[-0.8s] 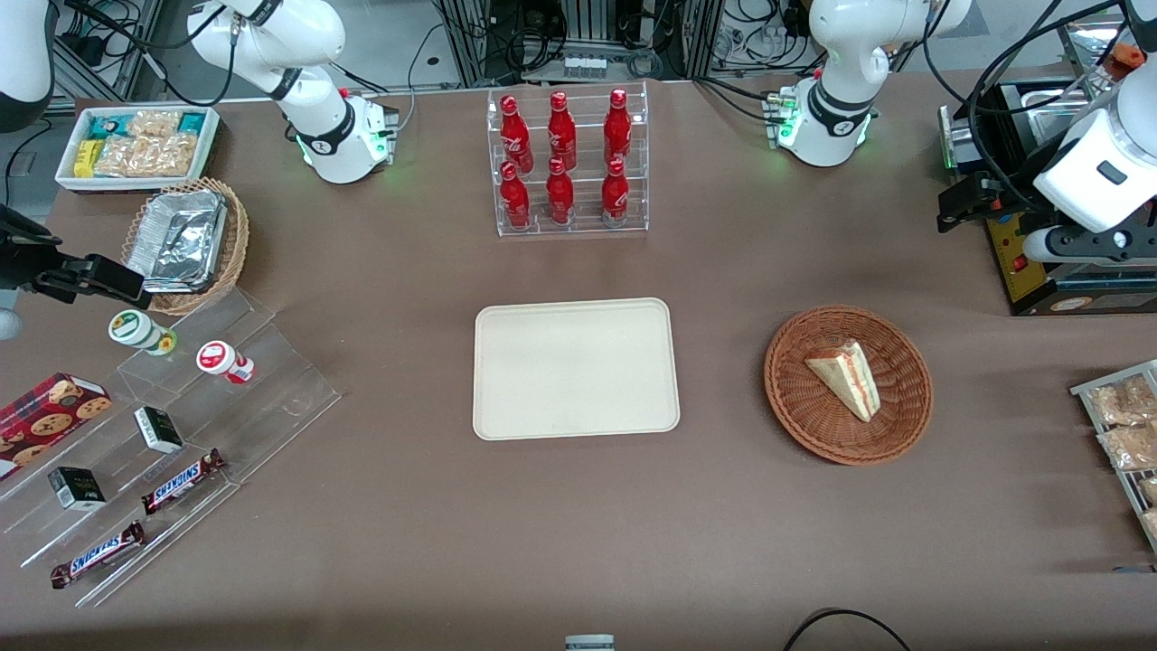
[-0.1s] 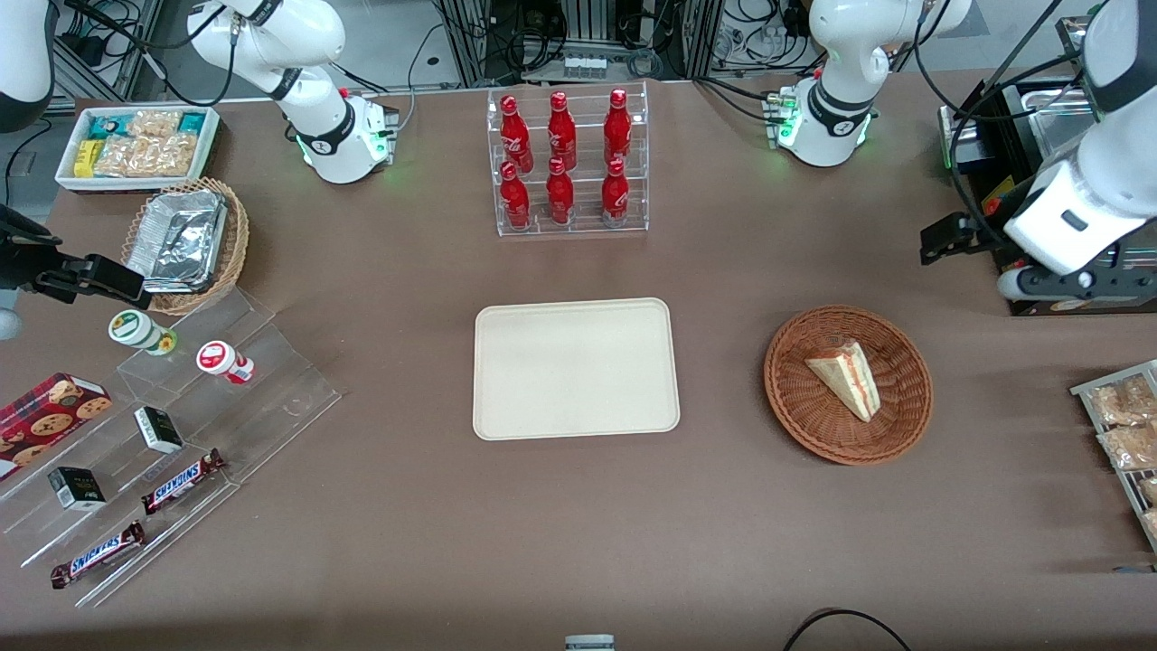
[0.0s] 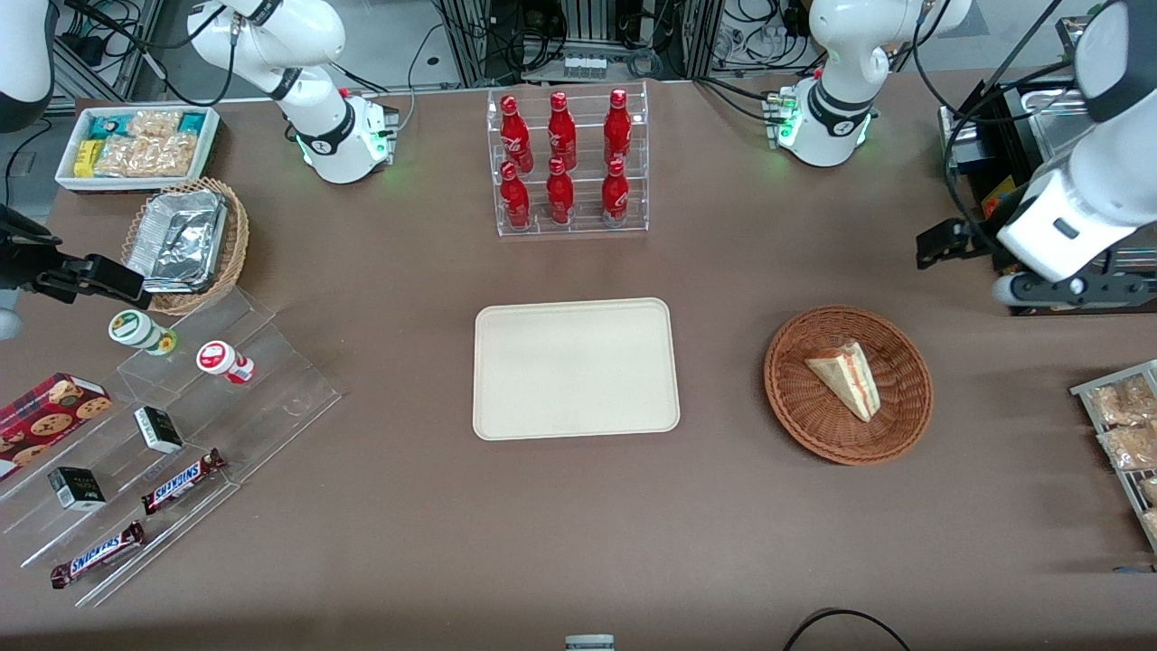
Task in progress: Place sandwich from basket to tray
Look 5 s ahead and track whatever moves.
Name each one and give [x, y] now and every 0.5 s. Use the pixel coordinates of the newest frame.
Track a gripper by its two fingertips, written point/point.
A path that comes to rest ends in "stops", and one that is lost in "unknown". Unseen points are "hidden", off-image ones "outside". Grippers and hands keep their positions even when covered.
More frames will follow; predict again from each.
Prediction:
triangular sandwich: [846, 378] [846, 378] [846, 378] [846, 378] [846, 378] [846, 378] [846, 378] [846, 378] [816, 378] [780, 378] [745, 378]
gripper: [921, 263]/[991, 263] [878, 305]/[938, 306] [850, 335]/[904, 335] [842, 343]/[894, 340] [840, 361]/[880, 336] [828, 369]/[863, 338] [826, 369]/[863, 340] [824, 373]/[858, 345] [837, 365]/[852, 354] [821, 358]/[830, 354] [755, 348]/[765, 347]

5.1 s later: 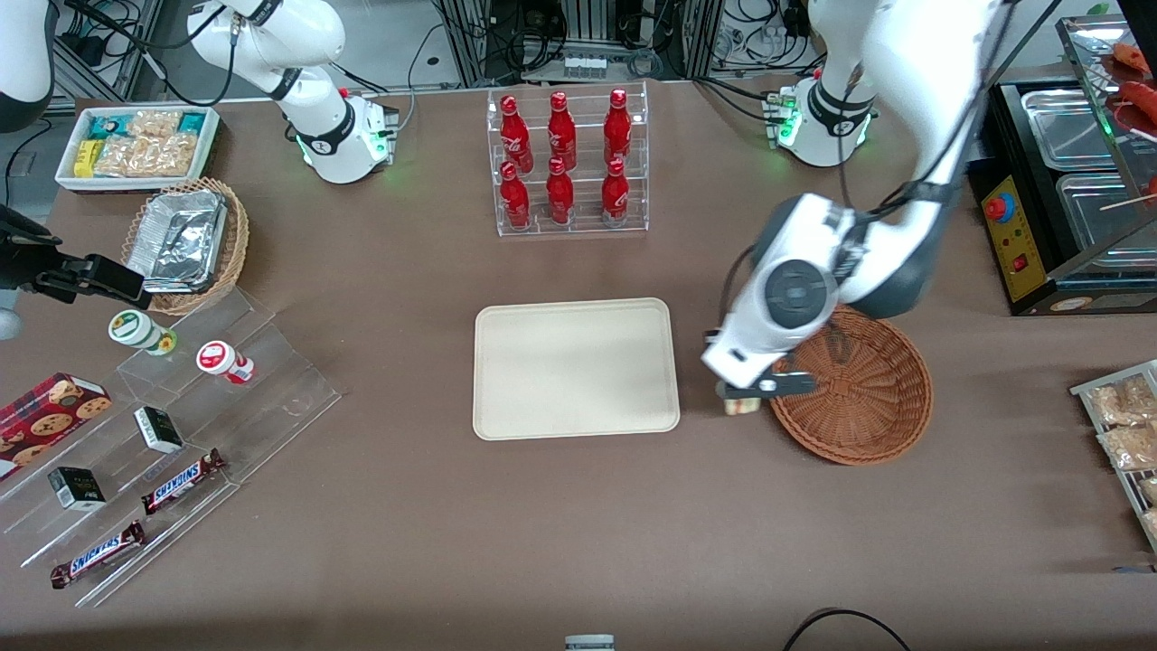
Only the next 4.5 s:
triangular sandwich: [739, 378] [675, 373] [610, 368] [575, 365] stops
gripper: [736, 347]/[747, 346] [647, 345]/[657, 344] [581, 346]/[590, 344] [569, 342]/[578, 341] [572, 344]/[580, 343] [553, 351]/[592, 342] [567, 347]/[619, 339] [662, 350]/[719, 343] [759, 339]/[821, 336] [826, 313]/[892, 315]

